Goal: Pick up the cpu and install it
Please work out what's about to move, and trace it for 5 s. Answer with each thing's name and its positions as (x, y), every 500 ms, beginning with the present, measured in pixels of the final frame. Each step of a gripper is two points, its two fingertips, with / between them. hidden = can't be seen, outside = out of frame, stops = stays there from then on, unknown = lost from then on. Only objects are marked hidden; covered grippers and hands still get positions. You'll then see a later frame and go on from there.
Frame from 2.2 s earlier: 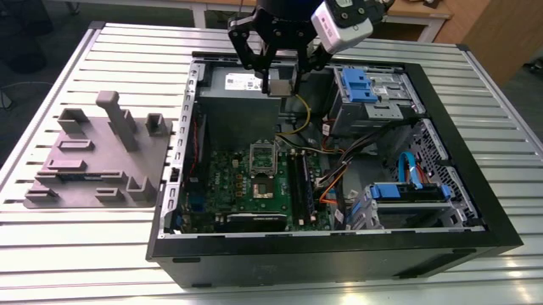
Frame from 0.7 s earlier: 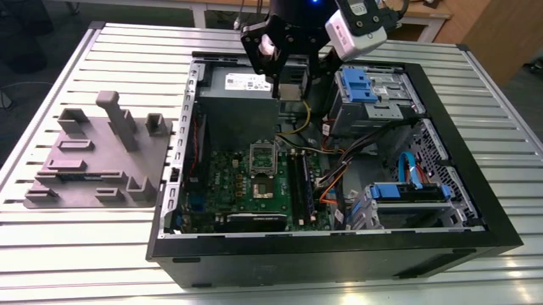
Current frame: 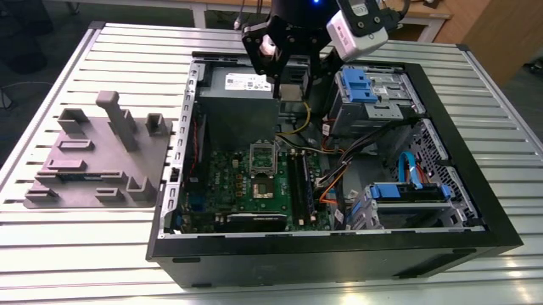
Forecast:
square silver CPU chip: (290, 92) (290, 94) (290, 94) (290, 94) (290, 97) (290, 99) (289, 102) (289, 102) (289, 103) (289, 105) (289, 109)
gripper: (305, 95)/(279, 94) (305, 95)/(279, 95) (304, 96)/(279, 95) (304, 96)/(279, 96) (304, 99)/(279, 98) (303, 103)/(278, 103) (303, 104)/(278, 104) (303, 104)/(278, 104) (303, 105)/(278, 104) (302, 107)/(278, 107) (302, 111)/(277, 111)

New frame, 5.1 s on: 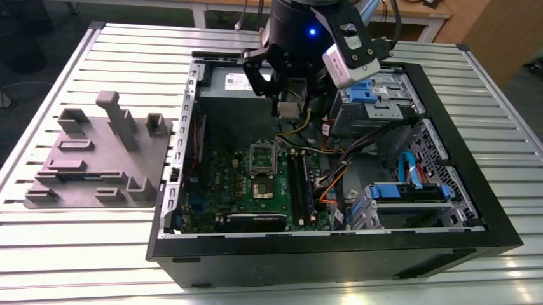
square silver CPU chip: (288, 109) (287, 114) (284, 118) (284, 118) (284, 118) (284, 119) (284, 119) (284, 121) (280, 125) (275, 129) (274, 133)
gripper: (302, 112)/(277, 112) (301, 117)/(276, 117) (298, 120)/(273, 119) (298, 120)/(273, 120) (298, 120)/(273, 120) (297, 121)/(273, 121) (297, 121)/(273, 121) (297, 123)/(273, 123) (295, 127)/(271, 127) (287, 131)/(264, 131) (286, 135)/(263, 135)

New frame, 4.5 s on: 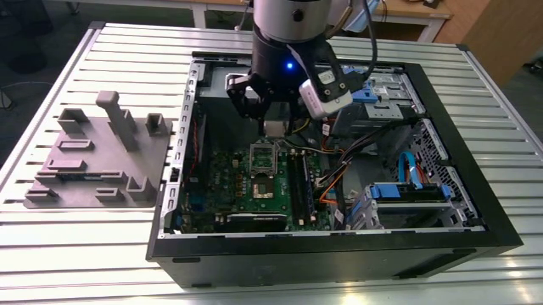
square silver CPU chip: (275, 129) (274, 133) (274, 138) (273, 142) (272, 146) (272, 146) (272, 147) (272, 147) (271, 150) (271, 153) (271, 157)
gripper: (287, 131)/(264, 131) (286, 135)/(263, 135) (286, 140)/(263, 140) (285, 145)/(263, 145) (285, 148)/(262, 148) (285, 148)/(262, 148) (285, 148)/(262, 148) (285, 148)/(262, 148) (284, 151)/(262, 151) (284, 156)/(262, 156) (284, 159)/(262, 159)

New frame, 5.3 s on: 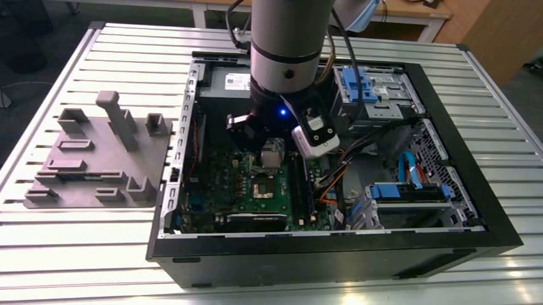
square silver CPU chip: (271, 159) (271, 159) (271, 159) (270, 162) (270, 164) (270, 166) (269, 170) (268, 173) (267, 176) (266, 178) (265, 180)
gripper: (283, 160)/(261, 160) (283, 161)/(261, 161) (283, 161)/(261, 161) (283, 161)/(261, 161) (283, 164)/(261, 164) (283, 167)/(261, 167) (282, 170)/(261, 170) (281, 174)/(259, 174) (279, 178)/(258, 178) (278, 181)/(258, 182) (277, 184)/(256, 184)

